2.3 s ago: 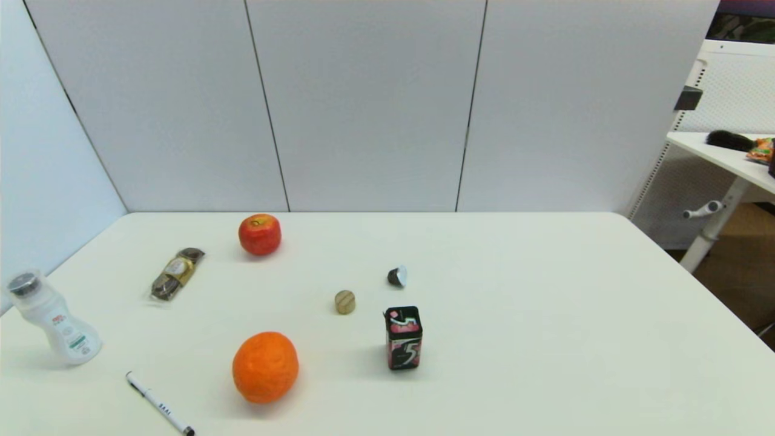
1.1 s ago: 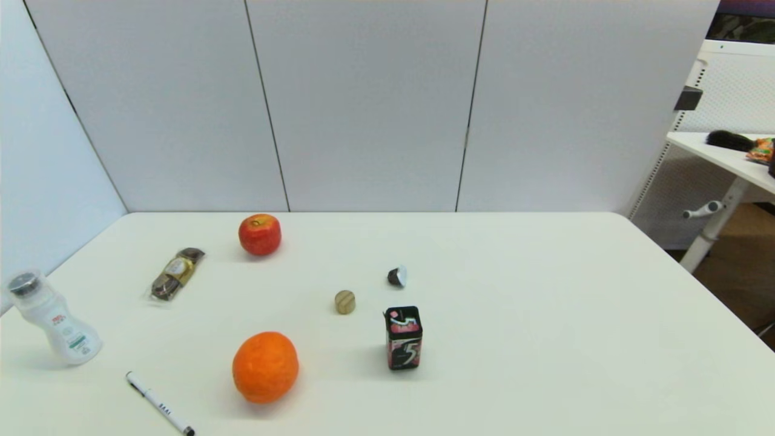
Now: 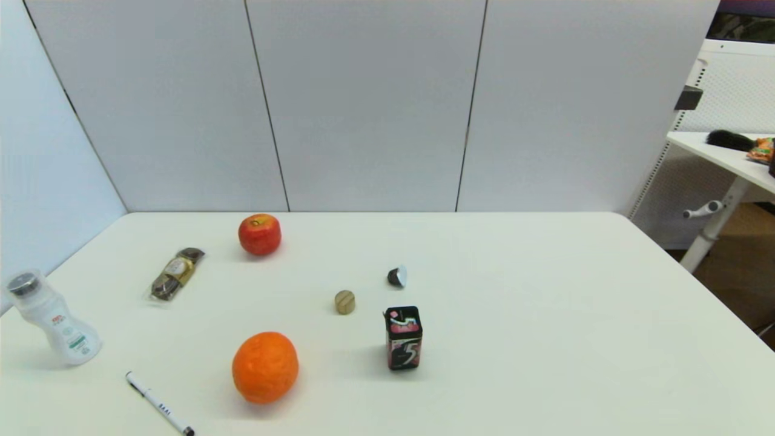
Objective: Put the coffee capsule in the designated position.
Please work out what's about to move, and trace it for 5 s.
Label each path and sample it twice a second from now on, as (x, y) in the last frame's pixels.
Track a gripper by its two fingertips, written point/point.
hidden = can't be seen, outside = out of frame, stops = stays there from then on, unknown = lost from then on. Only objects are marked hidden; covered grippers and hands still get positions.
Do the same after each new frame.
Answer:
robot's left gripper: outside (110, 40)/(184, 51) (280, 124)/(336, 136) (334, 197)/(386, 206) (353, 231)/(404, 244) (359, 248)/(410, 266) (375, 249)/(426, 266) (373, 260)/(422, 278) (374, 266)/(422, 284) (381, 271)/(430, 292) (384, 272)/(434, 293)

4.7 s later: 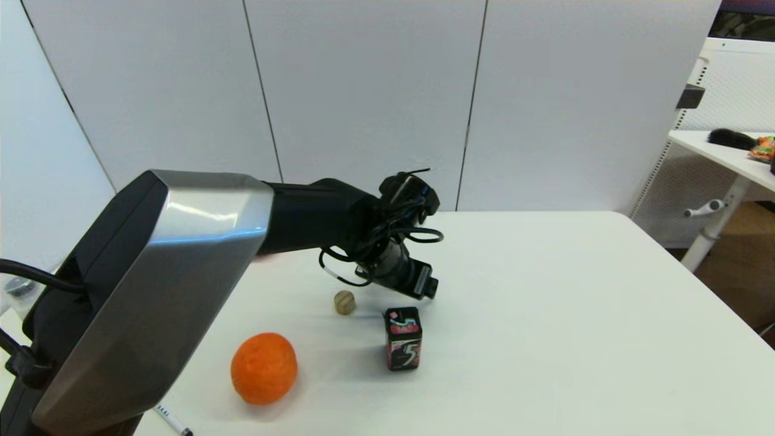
robot's left gripper: (384, 273)/(433, 294) (380, 269)/(429, 290) (379, 268)/(430, 283) (381, 265)/(432, 277) (386, 270)/(439, 284) (387, 272)/(439, 287) (394, 275)/(431, 286) (406, 279)/(418, 282) (376, 224)/(388, 226) (192, 155)/(205, 156) (137, 207)/(151, 207)

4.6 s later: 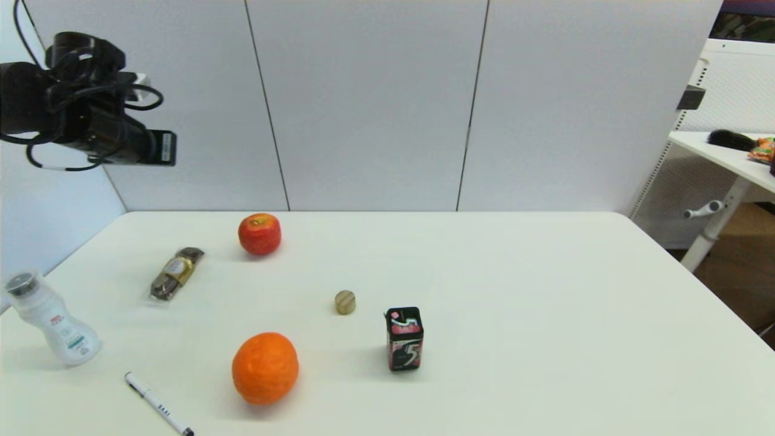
black coffee capsule: hidden hidden (131, 248) (122, 280) (112, 289) stops
robot's left gripper: (161, 161)/(174, 162) (138, 217)/(151, 217) (128, 248)/(142, 249) (121, 257)/(153, 257) (89, 174)/(143, 182) outside/(88, 103) outside outside outside stops

